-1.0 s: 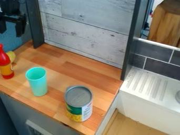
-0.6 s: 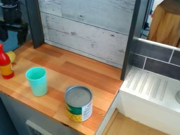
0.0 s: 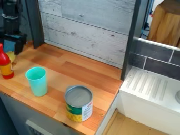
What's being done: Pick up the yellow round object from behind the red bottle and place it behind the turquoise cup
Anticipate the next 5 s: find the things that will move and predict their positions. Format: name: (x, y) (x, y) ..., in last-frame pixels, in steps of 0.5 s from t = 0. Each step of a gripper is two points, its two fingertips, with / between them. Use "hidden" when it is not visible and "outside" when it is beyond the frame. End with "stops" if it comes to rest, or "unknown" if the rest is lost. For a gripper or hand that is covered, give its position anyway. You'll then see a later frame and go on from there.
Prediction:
yellow round object: (9, 57) (9, 57) (9, 57) (6, 53) (20, 34) (29, 35) (32, 52) (30, 64) (30, 69) (32, 68) (33, 68)
black robot gripper: (0, 51)/(17, 54) (0, 56)/(15, 60) (3, 60)/(14, 63) (1, 57)/(11, 60) (13, 39)/(24, 42) (22, 40)/(34, 43) (25, 56)/(36, 58) (23, 69)/(35, 70) (22, 74)/(35, 76) (23, 73)/(37, 75) (24, 72)/(39, 73)

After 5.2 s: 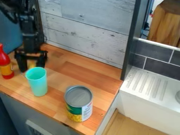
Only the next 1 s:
black robot gripper: (24, 72)/(40, 73) (38, 41)/(54, 43) (47, 22)/(62, 25)

